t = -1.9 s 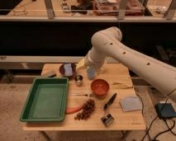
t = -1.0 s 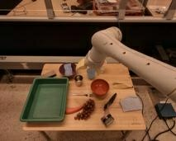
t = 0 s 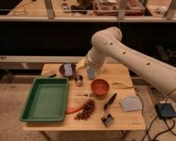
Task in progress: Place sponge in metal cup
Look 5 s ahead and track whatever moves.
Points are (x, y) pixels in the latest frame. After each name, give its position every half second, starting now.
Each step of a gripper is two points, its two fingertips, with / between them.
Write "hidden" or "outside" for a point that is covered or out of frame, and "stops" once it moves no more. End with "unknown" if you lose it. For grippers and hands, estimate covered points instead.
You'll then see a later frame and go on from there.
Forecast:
robot's right gripper: (97, 74)/(77, 70) (97, 74)/(77, 70) (97, 74)/(77, 70) (96, 73)/(77, 70) (91, 69)/(73, 66) (86, 64)/(69, 62) (82, 57)/(65, 56) (78, 56)/(61, 57) (78, 57)/(60, 59) (76, 56)/(59, 59) (75, 61)/(59, 65)

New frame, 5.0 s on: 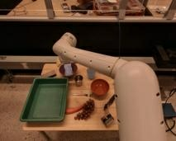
blue sponge: (68, 69) (68, 69) (68, 70) (68, 70) (69, 70) (69, 70) (70, 64) (73, 58) (75, 66) (76, 71) (77, 76)
robot's right gripper: (75, 61)/(59, 65) (73, 64)/(58, 68) (73, 66)/(59, 69) (75, 67)/(61, 70) (76, 67)/(62, 70) (71, 68)/(65, 69) (71, 62)/(66, 62) (73, 57)/(69, 58) (74, 64)/(69, 65) (75, 69)/(70, 71) (76, 74)/(71, 76)

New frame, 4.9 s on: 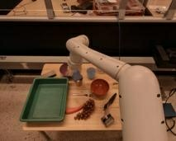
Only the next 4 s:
blue sponge: (77, 75) (79, 79) (80, 79) (81, 78) (81, 77) (80, 76) (80, 77) (78, 78) (78, 78)
robot's right gripper: (76, 73)/(71, 75) (77, 77)/(72, 79) (79, 78)/(74, 80) (80, 76)/(75, 78) (80, 74)/(75, 76) (80, 74)/(75, 76) (79, 75)/(74, 77) (83, 74)/(70, 79) (83, 74)/(70, 79)

